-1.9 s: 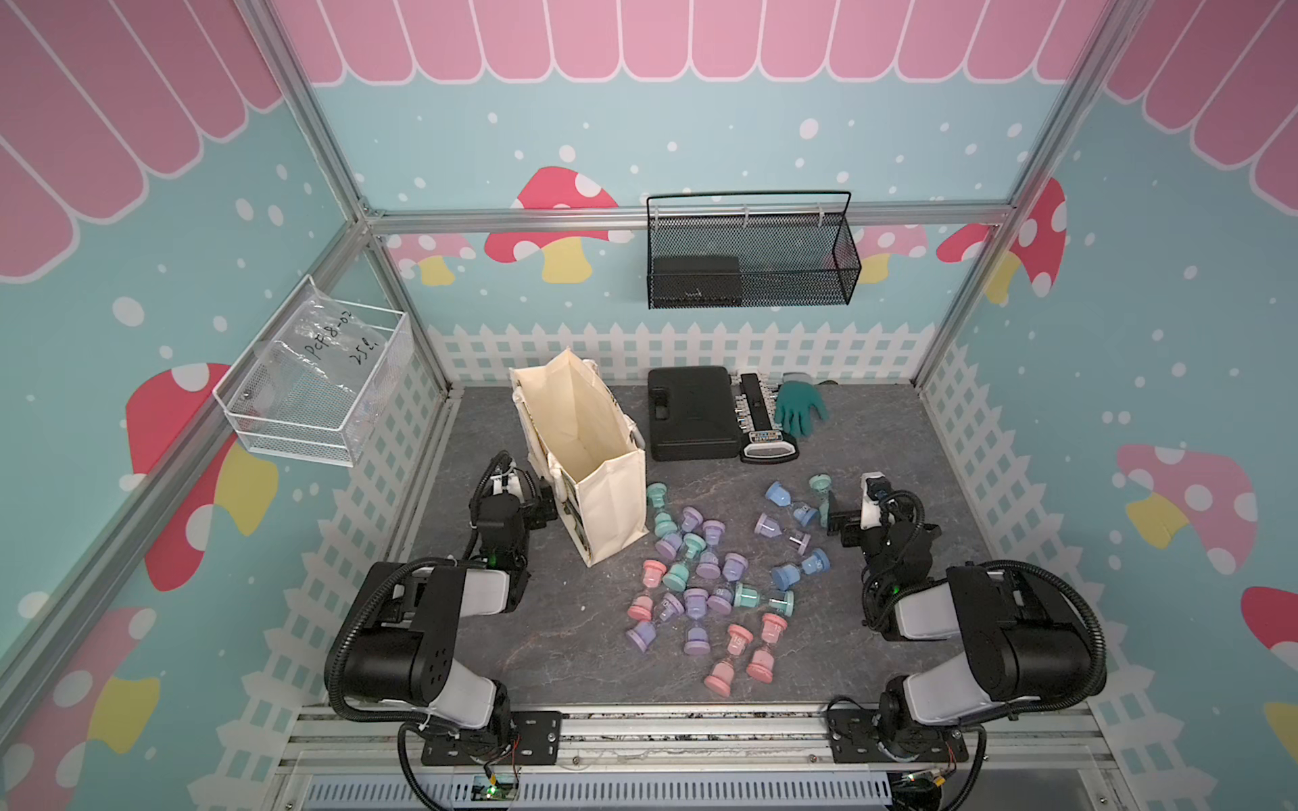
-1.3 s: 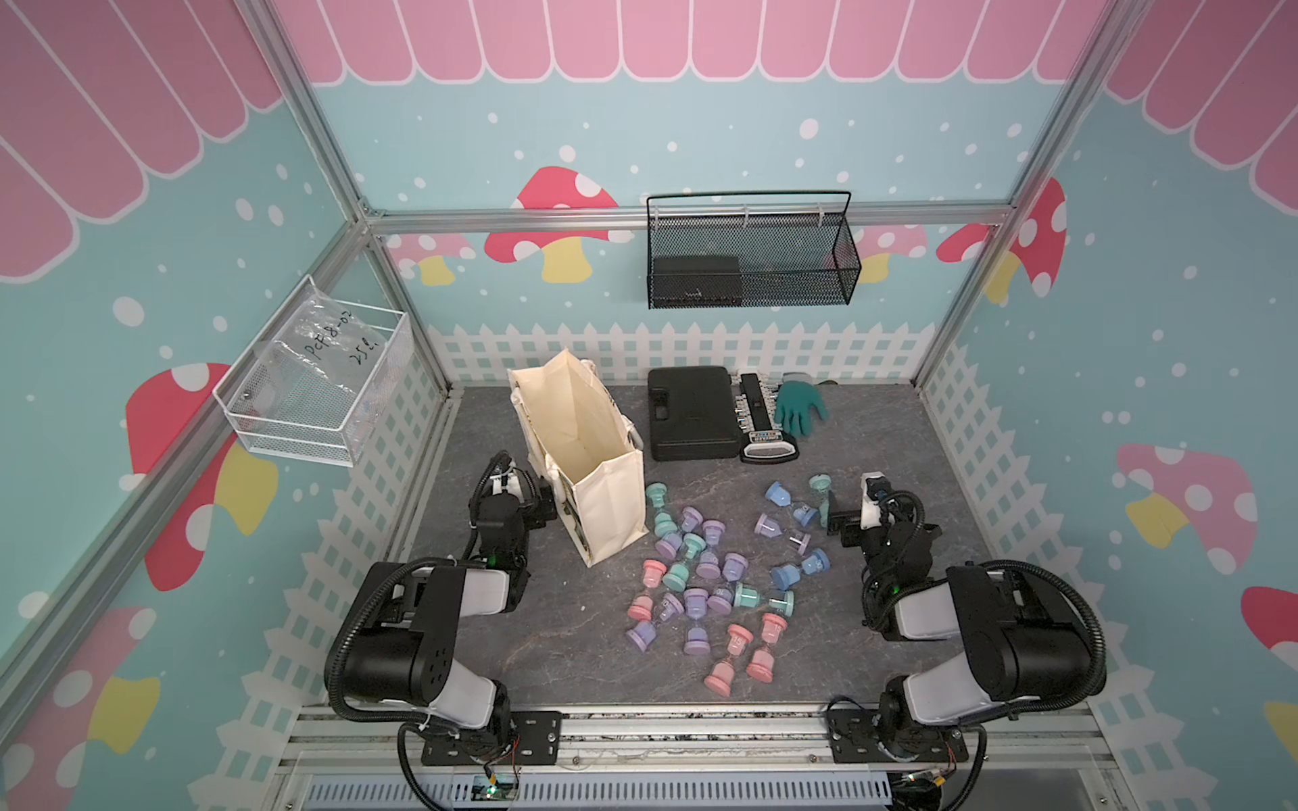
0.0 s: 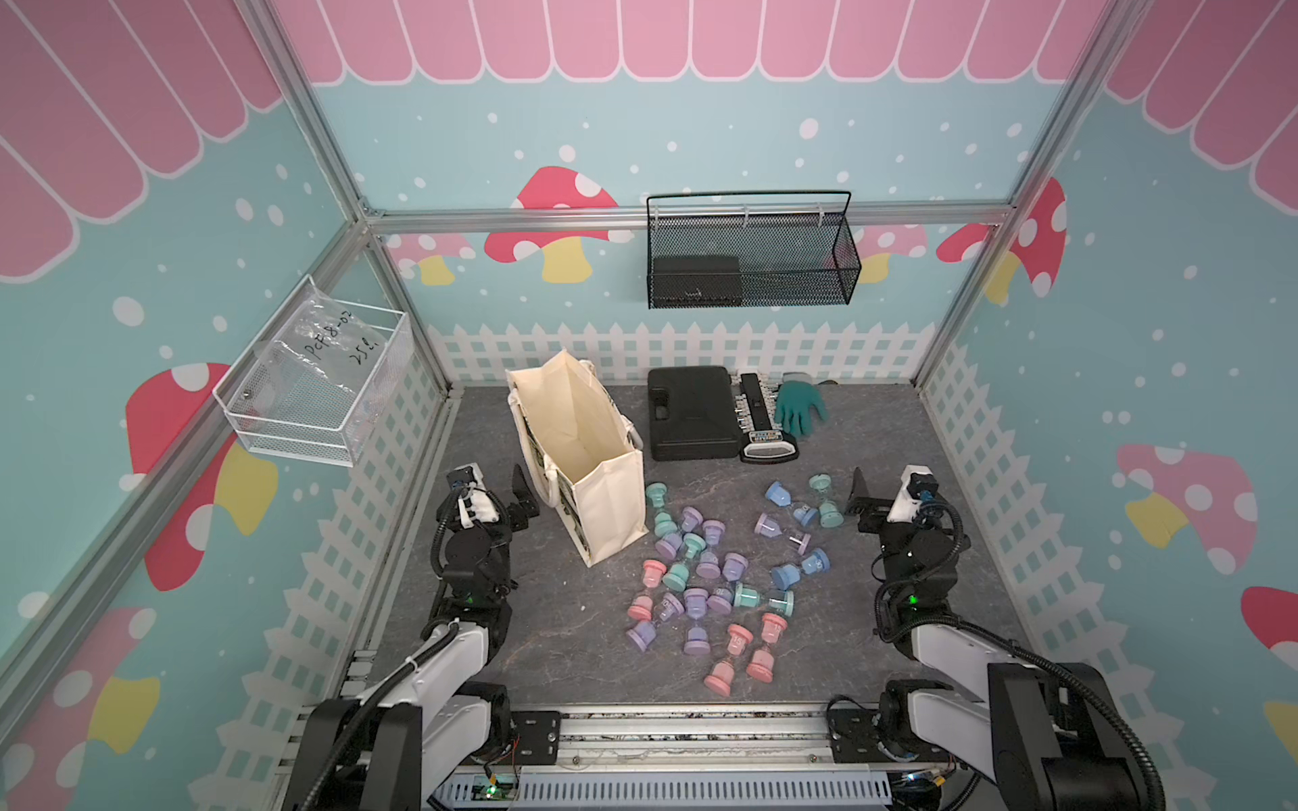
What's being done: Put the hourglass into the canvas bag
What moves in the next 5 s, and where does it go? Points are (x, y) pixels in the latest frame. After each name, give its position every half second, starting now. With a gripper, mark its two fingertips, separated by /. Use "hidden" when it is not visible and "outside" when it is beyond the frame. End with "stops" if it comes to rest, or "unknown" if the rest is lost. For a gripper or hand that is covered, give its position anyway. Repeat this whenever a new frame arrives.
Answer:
robot's left gripper: (465, 482)/(518, 468) (455, 508)/(500, 481) (489, 528)/(531, 499) (530, 554)/(577, 536) (575, 580)/(618, 576) (616, 596)/(655, 601) (620, 597)/(655, 603) (620, 605)/(649, 611) (626, 605)/(647, 609) (629, 602)/(650, 606) (641, 574)/(663, 578)
robot's right gripper: (858, 470)/(916, 476) (849, 465)/(896, 477) (821, 471)/(862, 483) (762, 493)/(805, 493) (718, 533)/(758, 520) (693, 569)/(732, 547) (692, 571)/(732, 549) (693, 572)/(733, 550) (693, 567)/(734, 546) (694, 564)/(736, 543) (699, 547)/(742, 526)

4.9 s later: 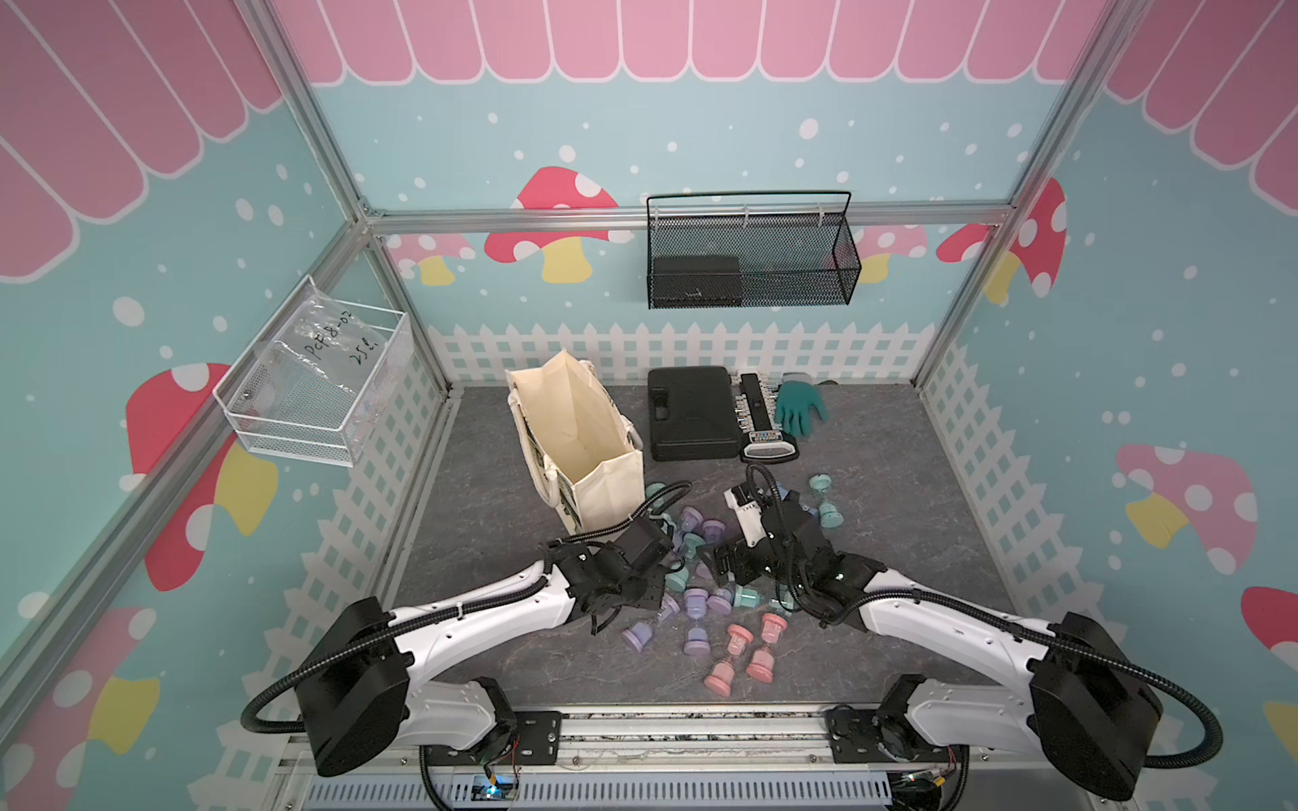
pink hourglass: hidden hidden (609, 408) hidden hidden hidden hidden hidden hidden (602, 456) (602, 456)
robot's left gripper: (639, 580)/(660, 584) (653, 527)/(675, 531) (624, 458)/(648, 460) (575, 424)/(599, 420) (567, 418)/(589, 412) (578, 439)/(597, 433) (599, 449)/(618, 445) (598, 451)/(617, 448) (592, 447)/(618, 442) (576, 422)/(612, 414) (565, 420)/(607, 415)
robot's right gripper: (698, 550)/(740, 529) (700, 510)/(745, 486) (681, 481)/(725, 451) (655, 468)/(697, 438) (648, 468)/(690, 439) (648, 466)/(691, 438) (655, 462)/(700, 435) (657, 462)/(703, 436) (661, 459)/(707, 433) (668, 460)/(714, 433) (682, 485)/(726, 457)

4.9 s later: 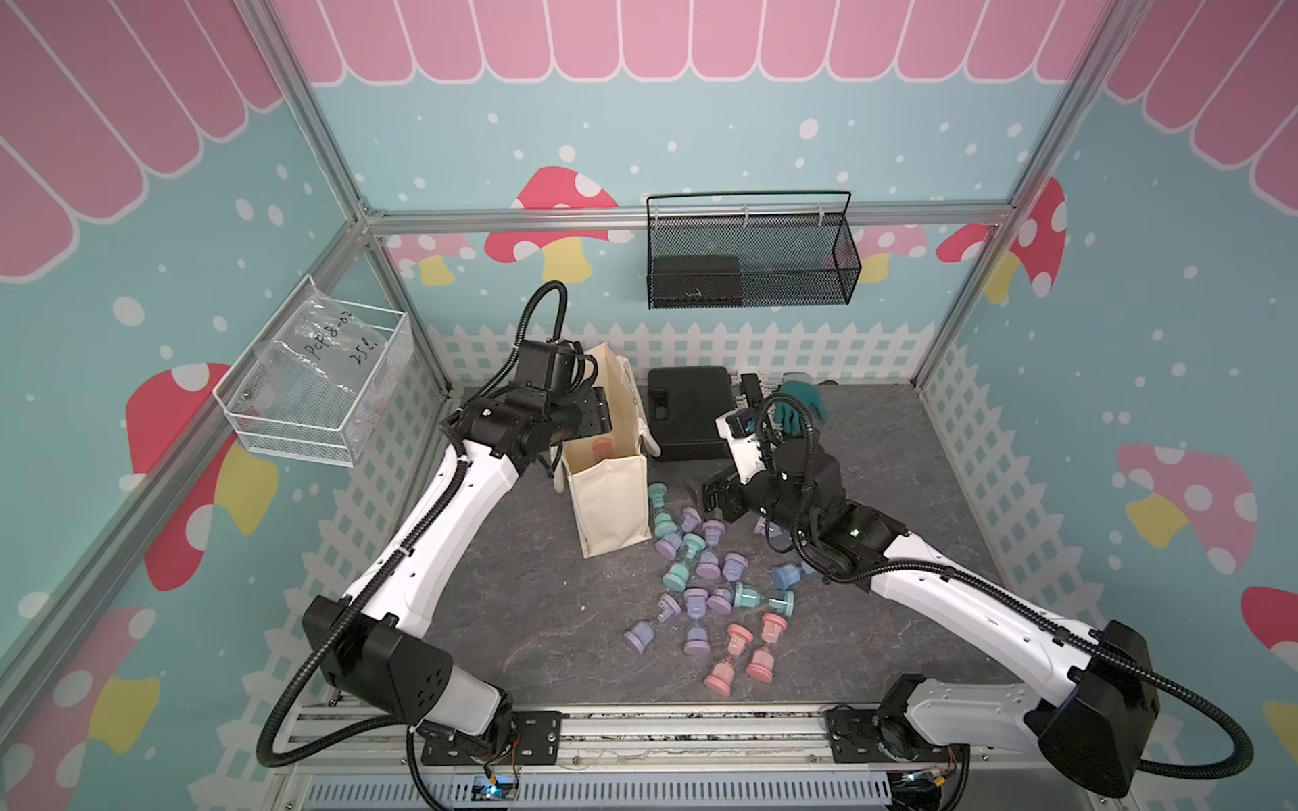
purple hourglass: (653, 620) (653, 620) (653, 620) (653, 620) (653, 620) (653, 620) (655, 618) (650, 615) (645, 588) (640, 535) (627, 451)
robot's left gripper: (565, 414)/(606, 408) (590, 462)/(635, 469) (616, 543)/(655, 561) (646, 584)/(680, 605) (651, 600)/(679, 617) (653, 606)/(676, 620) (656, 604)/(672, 614) (652, 600)/(668, 610) (656, 567)/(674, 576) (648, 507)/(669, 515) (621, 432)/(643, 435)
robot's right gripper: (678, 476)/(724, 448) (691, 522)/(732, 495) (703, 560)/(743, 536) (712, 589)/(751, 568) (713, 588)/(751, 567) (713, 588)/(751, 566) (712, 587)/(750, 566) (712, 585)/(750, 564) (710, 556)/(748, 531) (712, 523)/(751, 494) (709, 495)/(750, 464)

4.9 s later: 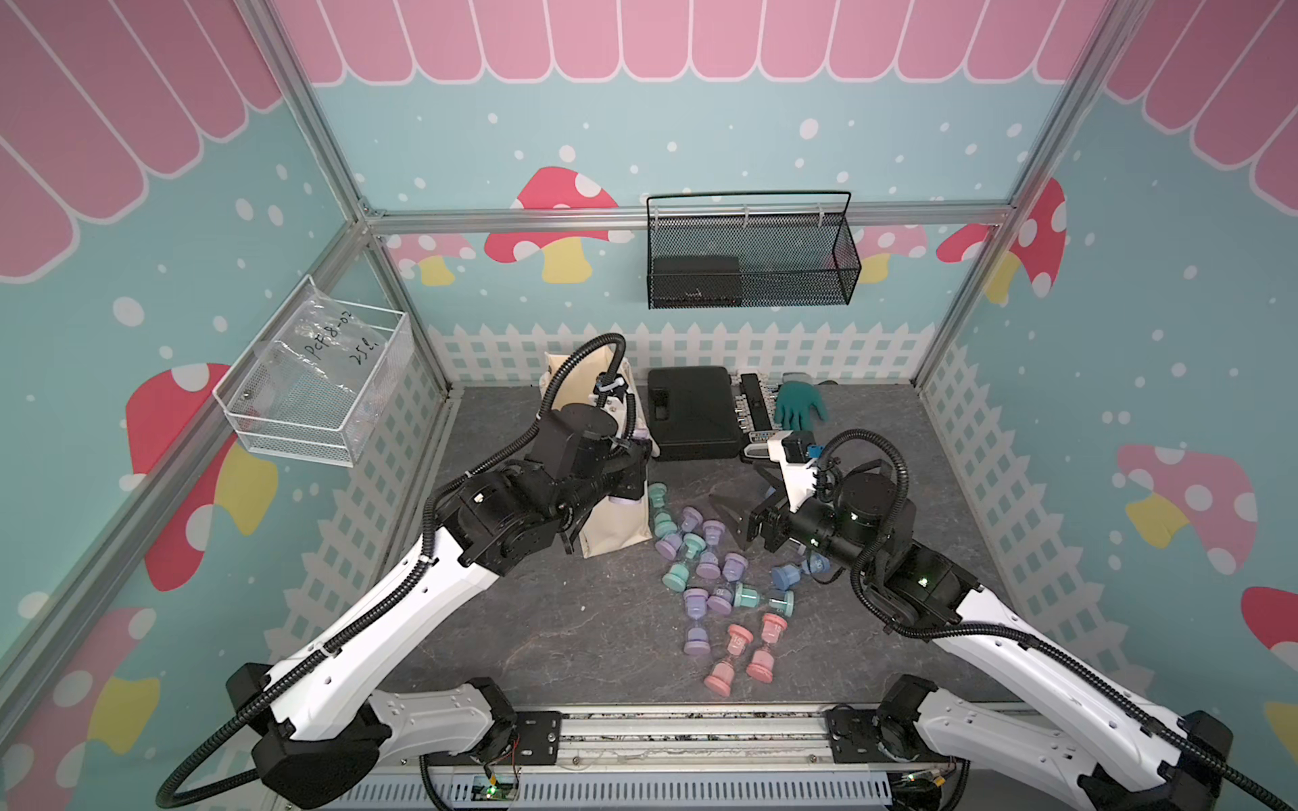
purple hourglass: (631, 456) (602, 418) (602, 412) (602, 436) hidden hidden hidden hidden hidden hidden (590, 458)
robot's left gripper: (625, 442)/(648, 445) (590, 398)/(611, 395) (590, 399)/(608, 393) (592, 428)/(609, 424) (591, 440)/(608, 435) (586, 438)/(611, 431) (572, 405)/(604, 394) (568, 397)/(606, 388) (607, 445)/(647, 446) (636, 513)/(674, 524) (647, 549)/(681, 560)
robot's right gripper: (711, 497)/(752, 465) (686, 483)/(726, 452) (672, 486)/(712, 456) (672, 484)/(713, 455) (675, 480)/(717, 451) (680, 478)/(722, 449) (684, 478)/(726, 449) (696, 487)/(739, 461) (710, 520)/(753, 499) (718, 554)/(760, 535) (721, 573)/(760, 554)

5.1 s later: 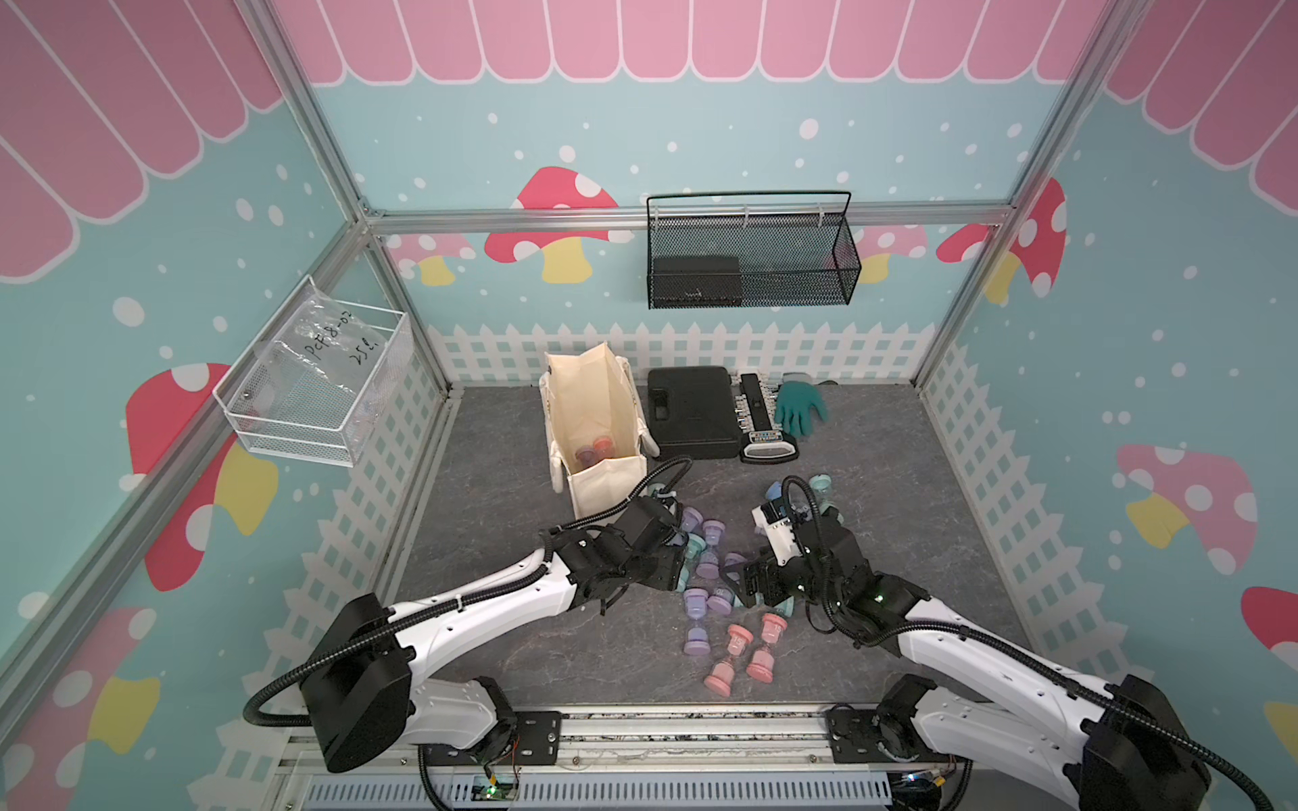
teal hourglass: (684, 562) (684, 562) (684, 562) hidden hidden (683, 530) (677, 488) (640, 433) hidden hidden hidden
robot's left gripper: (648, 550)/(682, 561) (654, 559)/(685, 569) (658, 570)/(685, 580) (665, 569)/(687, 576) (665, 570)/(685, 577) (664, 555)/(684, 562) (665, 507)/(687, 514) (631, 456)/(656, 459) (592, 423)/(617, 420) (598, 420)/(620, 417) (591, 440)/(612, 435)
robot's right gripper: (720, 572)/(759, 553) (720, 571)/(759, 552) (720, 571)/(759, 551) (720, 570)/(759, 551) (719, 568)/(758, 549) (723, 555)/(763, 534) (722, 526)/(762, 499) (709, 512)/(746, 479) (690, 497)/(725, 464) (681, 494)/(715, 463) (676, 494)/(710, 462)

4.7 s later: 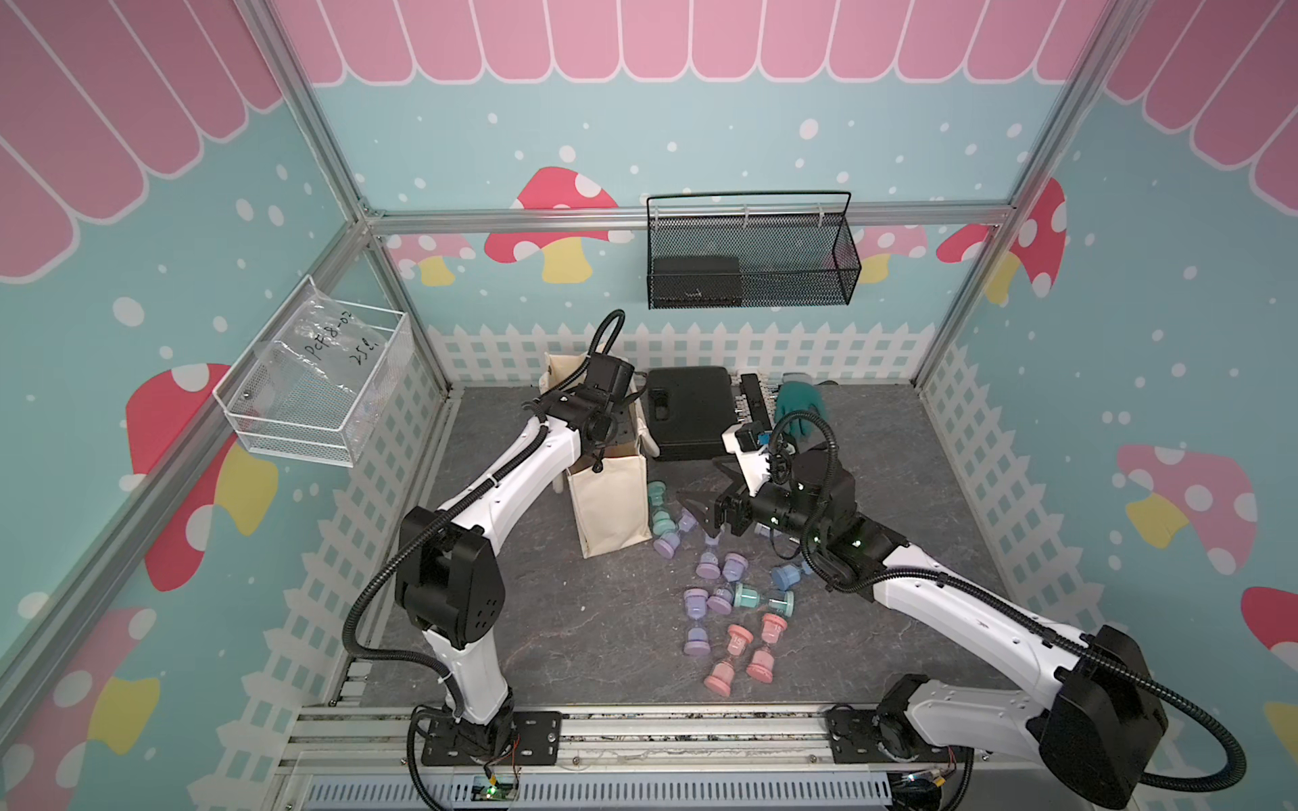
robot's left gripper: (596, 429)/(618, 425) (591, 450)/(612, 445) (593, 460)/(612, 456) (587, 452)/(613, 445) (580, 423)/(611, 413) (605, 423)/(641, 421) (648, 462)/(684, 472) (672, 512)/(707, 517) (683, 549)/(717, 553) (694, 553)/(725, 557) (693, 560)/(720, 563)
robot's right gripper: (678, 494)/(712, 462) (676, 494)/(709, 462) (676, 493)/(710, 462) (678, 490)/(713, 460) (685, 485)/(722, 453) (700, 489)/(740, 462) (711, 516)/(752, 493) (725, 545)/(766, 529) (733, 556)/(775, 545) stops

